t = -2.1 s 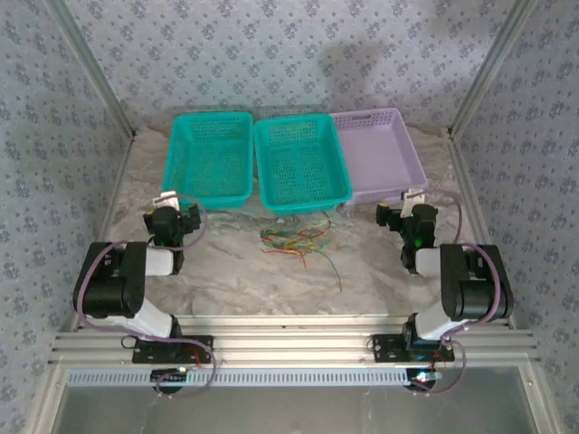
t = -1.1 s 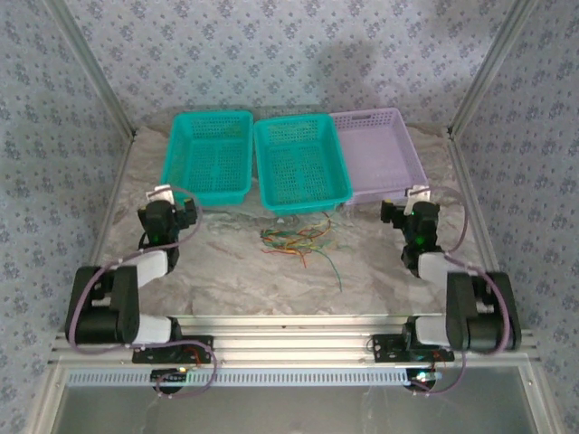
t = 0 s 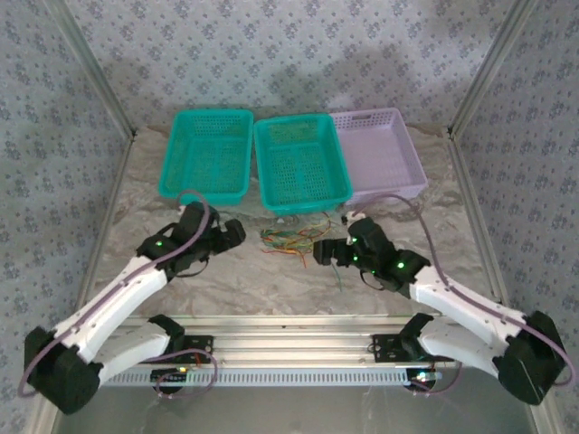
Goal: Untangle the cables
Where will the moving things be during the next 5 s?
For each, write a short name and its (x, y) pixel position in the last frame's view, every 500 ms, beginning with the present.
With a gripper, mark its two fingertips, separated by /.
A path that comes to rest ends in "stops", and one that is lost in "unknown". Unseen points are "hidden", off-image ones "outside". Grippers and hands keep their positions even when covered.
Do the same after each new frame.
yellow cable: (299, 242) (300, 243) (301, 244) (303, 247) (304, 254) (303, 254) (301, 255) (305, 248) (312, 243) (309, 238) (305, 233)
yellow cable: (296, 241) (297, 242) (299, 243) (300, 246) (301, 252) (301, 253) (298, 253) (302, 247) (308, 241) (302, 237) (297, 232)
robot's left gripper: (208, 244)/(237, 231) (247, 256)/(276, 249) (273, 247)/(297, 240) (275, 247)/(293, 243) (275, 256)/(286, 253) (279, 255)/(285, 254) (275, 259)/(279, 258) (269, 257)/(271, 257) (262, 247)/(264, 247) (240, 236)/(241, 236) (229, 227)/(229, 227)
robot's right gripper: (318, 245)/(348, 243) (309, 248)/(335, 246) (308, 242)/(330, 242) (315, 241)/(333, 242) (318, 241)/(330, 243) (307, 241)/(316, 242) (312, 240)/(312, 240) (325, 226)/(326, 226) (333, 224)/(333, 224) (344, 215)/(344, 215) (363, 211)/(364, 211)

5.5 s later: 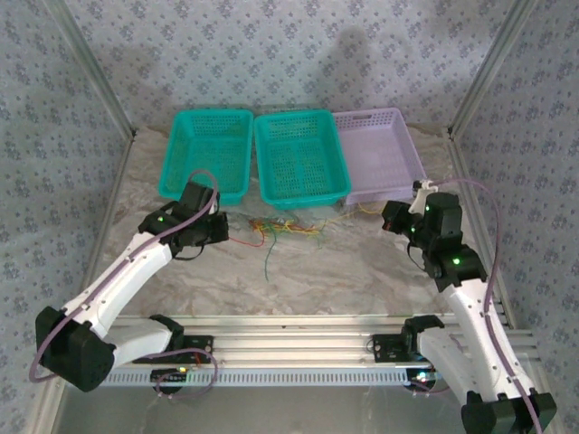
tangled multicolored cables: (282, 230) (271, 241) (262, 250) (266, 249) (269, 248) (274, 246) (285, 242) (291, 230) (291, 220) (288, 225) (284, 230)
yellow cable: (302, 228) (285, 242) (271, 253) (273, 253) (275, 252) (280, 250) (292, 239) (297, 221) (302, 211) (298, 216) (293, 221)
yellow cable: (291, 228) (277, 241) (266, 252) (269, 252) (272, 252) (277, 249) (287, 241) (292, 224) (296, 214) (292, 219) (288, 224)
robot's left gripper: (221, 229)/(222, 229) (216, 228)/(217, 228) (222, 229)/(222, 229) (230, 226)/(230, 225) (230, 226)/(230, 226) (230, 226)/(230, 226) (230, 226)/(230, 226) (227, 218)/(228, 218) (221, 216)/(221, 216) (214, 207)/(215, 207) (227, 198)/(227, 198)
robot's right gripper: (386, 205)/(386, 205) (392, 202)/(392, 202) (327, 219)/(336, 220) (277, 239)/(291, 236) (270, 237)/(283, 233) (279, 231)/(280, 231) (311, 210)/(311, 210) (344, 200)/(344, 200) (376, 196)/(376, 196) (383, 199)/(383, 199) (372, 212)/(372, 212)

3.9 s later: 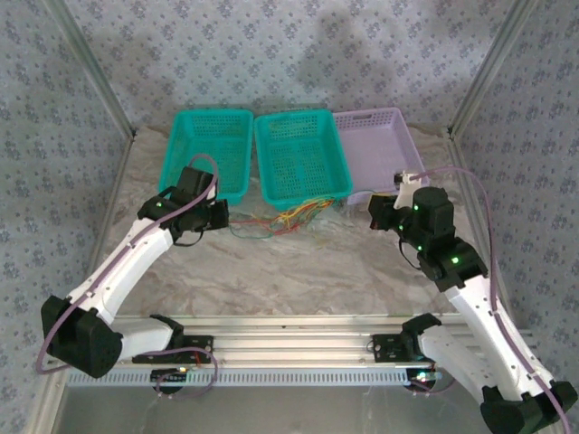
tangled multicolored cables: (291, 219) (288, 224) (285, 229) (287, 236) (289, 253) (277, 256) (274, 254) (273, 250) (282, 241) (307, 230) (322, 221)
yellow cable: (303, 210) (299, 215) (294, 220) (296, 228) (299, 248) (280, 253) (275, 251) (275, 247) (285, 242) (317, 233) (349, 215)
yellow cable: (297, 213) (293, 218) (289, 223) (290, 231) (291, 250) (273, 249) (266, 242) (265, 234) (275, 214) (305, 195) (321, 194)
robot's left gripper: (222, 216)/(222, 216) (215, 211)/(216, 211) (223, 199)/(224, 199) (241, 198)/(242, 198) (255, 204)/(256, 204) (254, 205)/(255, 205) (251, 200)/(252, 200) (257, 195)/(257, 196) (261, 192)/(261, 192) (245, 186)/(245, 186) (232, 190)/(233, 190)
robot's right gripper: (373, 196)/(373, 196) (381, 198)/(381, 198) (378, 211)/(378, 211) (343, 213)/(362, 214) (341, 212)/(363, 214) (319, 224)/(339, 224) (285, 245)/(303, 242) (277, 236)/(292, 236) (282, 223)/(282, 223) (335, 187)/(335, 187) (396, 177)/(396, 177)

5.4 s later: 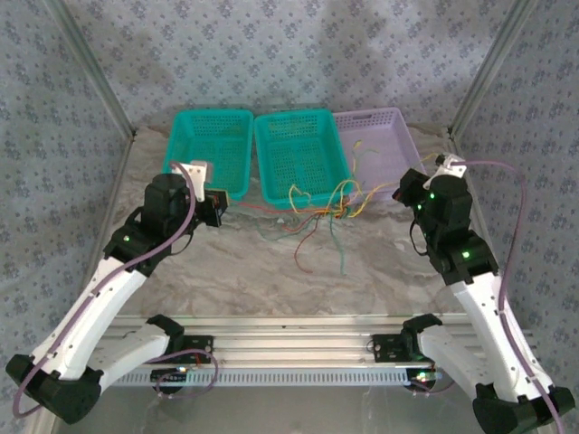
tangled multicolored cables: (322, 214) (312, 223) (304, 231) (302, 227) (300, 230) (302, 239) (303, 243) (302, 243) (302, 243) (302, 244) (298, 249)
yellow cable: (366, 199) (376, 209) (389, 217) (404, 212) (390, 212) (371, 214) (354, 215) (345, 212) (341, 208) (338, 206) (327, 201)
yellow cable: (321, 202) (301, 209) (285, 215) (284, 213) (283, 215) (290, 215) (295, 216) (296, 216) stops
robot's left gripper: (223, 193)/(224, 193) (208, 195)/(208, 195) (202, 198)/(202, 198) (189, 207)/(189, 207) (192, 209)/(193, 209) (192, 210)/(223, 205) (237, 201)/(266, 198) (293, 217)/(319, 226) (301, 214)/(325, 228) (310, 219)/(325, 228) (317, 222)/(317, 222)
robot's right gripper: (411, 171)/(412, 172) (449, 174)/(449, 175) (462, 178)/(462, 178) (470, 176)/(470, 176) (440, 162)/(440, 162) (383, 160)/(383, 160) (347, 163)/(347, 163) (341, 158)/(341, 158) (333, 157)/(333, 157) stops

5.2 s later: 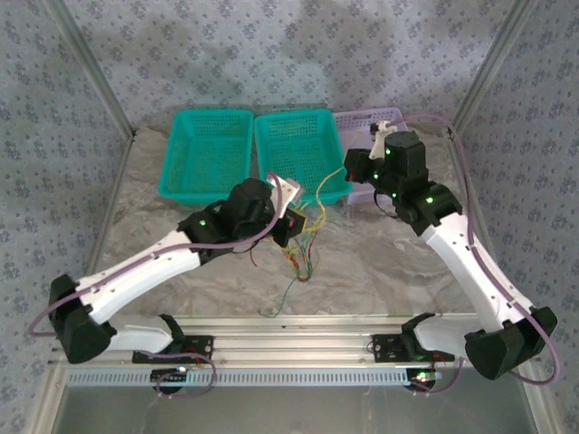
tangled multicolored cables: (297, 251) (280, 256) (246, 256) (238, 241) (238, 244) (242, 253) stops
yellow cable: (322, 199) (327, 188) (353, 167) (398, 193) (359, 172) (313, 152) (302, 172) (310, 176) (320, 176) (318, 172) (318, 172)
yellow cable: (293, 222) (286, 206) (264, 172) (249, 161) (253, 165) (253, 165) (253, 165) (257, 165) (266, 161) (293, 144) (308, 145)
robot's left gripper: (305, 219)/(305, 219) (270, 216)/(270, 216) (242, 190)/(242, 190) (224, 166)/(224, 166) (235, 170)/(235, 170) (237, 174)/(237, 174) (238, 175)/(238, 175) (239, 175)/(239, 175) (249, 167)/(249, 167) (281, 144)/(281, 144) (304, 131)/(304, 131)
robot's right gripper: (348, 154)/(348, 154) (394, 158)/(394, 158) (430, 151)/(431, 151) (462, 148)/(463, 148) (410, 114)/(410, 114) (347, 91)/(347, 91) (306, 122)/(306, 122) (296, 148)/(297, 148) (293, 149)/(312, 146) (332, 106)/(361, 106) (356, 137)/(387, 139)

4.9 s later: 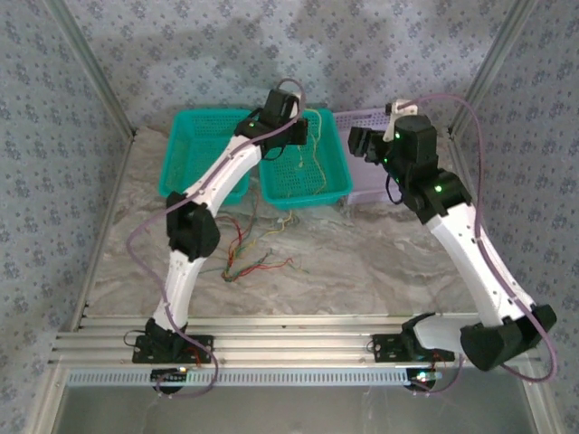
yellow cable: (310, 140) (301, 163) (297, 168) (298, 166) (298, 166) (298, 166) (298, 165) stops
robot's left gripper: (301, 131)/(301, 131) (299, 146)/(308, 147) (286, 131)/(312, 131) (242, 140)/(276, 136) (208, 216)/(241, 209) (201, 242)/(229, 227) (204, 251)/(229, 235) (210, 250)/(227, 239) (211, 259)/(225, 250) (214, 261)/(227, 253) (212, 256)/(226, 248)
robot's right gripper: (357, 130)/(388, 133) (353, 162)/(385, 161) (336, 183)/(365, 181) (292, 213)/(317, 208) (263, 235)/(286, 230) (254, 235)/(276, 233) (255, 235)/(276, 234) (251, 233)/(268, 233) (252, 237)/(265, 237) (252, 237)/(252, 237) (260, 233)/(260, 233)

